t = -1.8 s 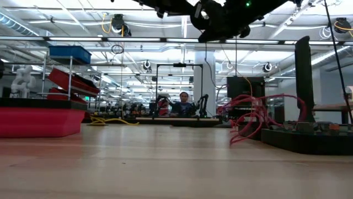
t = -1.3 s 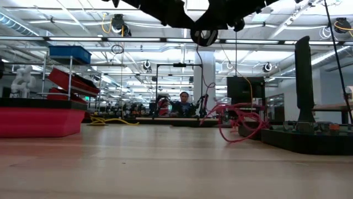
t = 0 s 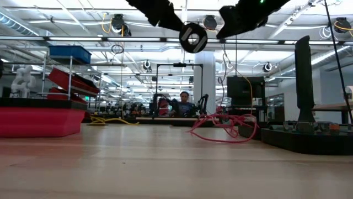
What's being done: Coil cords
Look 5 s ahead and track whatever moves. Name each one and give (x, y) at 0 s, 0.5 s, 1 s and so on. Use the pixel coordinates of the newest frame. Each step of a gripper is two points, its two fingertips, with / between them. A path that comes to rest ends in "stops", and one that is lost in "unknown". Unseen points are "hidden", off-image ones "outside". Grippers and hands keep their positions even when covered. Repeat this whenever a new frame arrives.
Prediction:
black spool: (193, 38) (198, 27) (202, 17) (206, 11) (207, 9) (208, 8) (208, 13) (207, 22) (206, 26) (207, 23) (211, 41)
robot's left gripper: (188, 31)/(188, 31) (183, 12)/(183, 12) outside (201, 16)/(201, 16) (195, 33)/(195, 33) (200, 11)/(200, 11) (200, 11)/(200, 11) (199, 24)/(199, 24) (199, 24)/(199, 24) (199, 22)/(199, 22) (204, 38)/(204, 38)
robot's right gripper: (219, 37)/(219, 37) (231, 46)/(231, 46) (207, 41)/(207, 41) (200, 36)/(200, 36) (213, 39)/(213, 39) (211, 43)/(211, 43) (207, 40)/(208, 40) (212, 41)/(213, 41) (213, 45)/(214, 45) (205, 50)/(206, 50) (196, 44)/(196, 44)

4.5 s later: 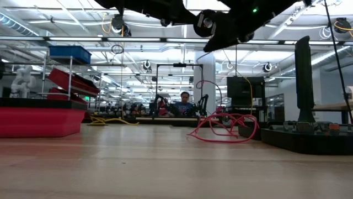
black spool: (207, 23) (211, 41) (210, 39) (210, 33) (208, 18) (202, 12) (201, 11) (200, 11) (199, 12) (196, 16) (196, 13)
red cord: (223, 119) (222, 118) (224, 119) (228, 119) (230, 116) (225, 114) (221, 112) (219, 112) (220, 113) (233, 105) (282, 87)
robot's left gripper: (199, 22)/(199, 22) (204, 38)/(204, 38) (200, 46)/(200, 46) (204, 29)/(204, 29) (200, 11)/(200, 11) (195, 7)/(195, 7) (193, 7)/(193, 7) (193, 9)/(193, 9) (192, 10)/(192, 10) (190, 16)/(190, 16) (191, 10)/(191, 10)
robot's right gripper: (205, 50)/(206, 50) (196, 44)/(196, 44) (221, 43)/(221, 43) (224, 47)/(224, 47) (222, 44)/(224, 43) (221, 43)/(223, 44) (217, 58)/(220, 59) (207, 72)/(210, 73) (208, 77)/(208, 77) (227, 68)/(227, 68) outside

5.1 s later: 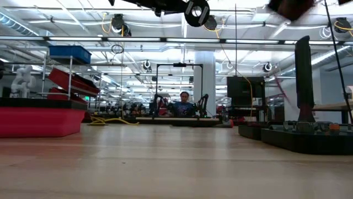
black spool: (197, 12) (196, 14) (196, 16) (196, 16) (196, 17) (196, 17) (196, 16) (197, 14) (199, 11) (199, 12) (202, 26)
red cord: (293, 83) (307, 83) (312, 89) (304, 104) (303, 108) (303, 108) (303, 108) (296, 108) (286, 109) (279, 103) (278, 100)
robot's left gripper: (191, 11)/(191, 11) (190, 13)/(190, 13) (190, 13)/(190, 13) (190, 13)/(190, 13) (190, 13)/(190, 13) (190, 13)/(190, 13) (190, 13)/(190, 13) (192, 10)/(192, 10) (192, 7)/(192, 7) (192, 9)/(192, 9) (195, 21)/(195, 21)
robot's right gripper: outside outside/(340, 41) outside outside (271, 58)/(271, 62) (243, 44)/(246, 46) (237, 45)/(238, 46) (230, 56)/(230, 56) (209, 57)/(209, 57) (200, 48)/(201, 48) (197, 42)/(197, 42)

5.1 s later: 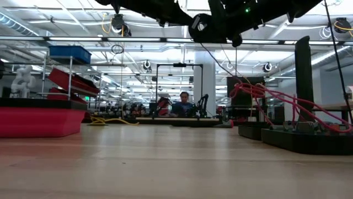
black spool: (202, 29) (197, 44) (197, 38) (197, 31) (201, 23) (206, 32) (208, 37) (209, 42) (210, 41) (210, 42) (208, 48)
red cord: (279, 100) (277, 97) (276, 102) (275, 105) (272, 103) (269, 102) (270, 101) (271, 100) (271, 99) (271, 99) (270, 103)
robot's left gripper: (195, 23)/(195, 23) (192, 38)/(192, 38) (189, 42)/(189, 42) (193, 24)/(193, 24) (194, 15)/(194, 15) (203, 31)/(203, 31) (205, 35)/(205, 35) (204, 38)/(204, 38) (205, 37)/(205, 37) (205, 37)/(205, 37) (203, 44)/(203, 44)
robot's right gripper: (195, 39)/(195, 39) (193, 28)/(193, 28) (214, 44)/(214, 44) (212, 52)/(212, 52) (198, 44)/(198, 44) (193, 40)/(193, 40) (204, 33)/(204, 33) (206, 32)/(206, 32) (204, 31)/(204, 31) (207, 31)/(207, 31) (205, 24)/(206, 25)

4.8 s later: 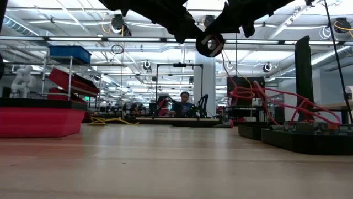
black spool: (210, 43) (205, 54) (203, 59) (203, 59) (203, 60) (203, 60) (202, 61) (203, 62) (204, 57) (205, 48) (206, 38)
red cord: (271, 99) (267, 108) (265, 112) (264, 112) (265, 113) (265, 113) (270, 106) (252, 108) (229, 115) (226, 112) (223, 110)
robot's left gripper: (204, 39)/(204, 39) (202, 46)/(202, 46) (200, 50)/(200, 50) (201, 49)/(201, 49) (200, 50)/(200, 50) (200, 50)/(200, 50) (200, 50)/(200, 50) (198, 54)/(198, 54) (201, 46)/(201, 46) (200, 31)/(200, 31) (201, 30)/(201, 30)
robot's right gripper: (207, 29)/(207, 29) (204, 19)/(205, 21) (209, 29)/(210, 30) (206, 49)/(207, 50) (207, 55)/(210, 57) (201, 66)/(204, 68) (202, 61)/(202, 61) (215, 49)/(215, 49) (221, 60)/(221, 60) (222, 60)/(223, 60) (221, 70)/(223, 71)

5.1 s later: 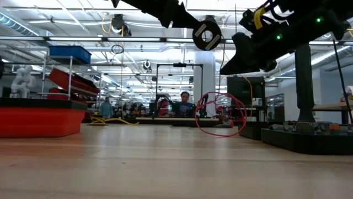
black spool: (207, 35) (209, 30) (212, 25) (213, 23) (213, 30) (208, 52) (210, 50) (213, 42) (210, 28) (207, 19) (203, 9)
red cord: (223, 109) (222, 108) (222, 106) (212, 92) (209, 94) (210, 93) (224, 99) (230, 98) (229, 95) (226, 94) (223, 93)
robot's left gripper: (202, 27)/(202, 27) (204, 24)/(204, 24) (206, 20)/(206, 20) (208, 18)/(208, 18) (208, 24)/(208, 24) (204, 43)/(204, 43) (205, 42)/(205, 42) (209, 34)/(209, 34) (206, 20)/(206, 20) (202, 4)/(202, 4) outside
robot's right gripper: (222, 72)/(224, 72) (219, 77)/(220, 77) (216, 68)/(216, 68) (202, 46)/(202, 46) (198, 40)/(198, 40) (199, 32)/(199, 32) (226, 42)/(226, 42) (230, 50)/(230, 50) (230, 50)/(231, 51) (231, 45)/(232, 47) (215, 58)/(217, 58)

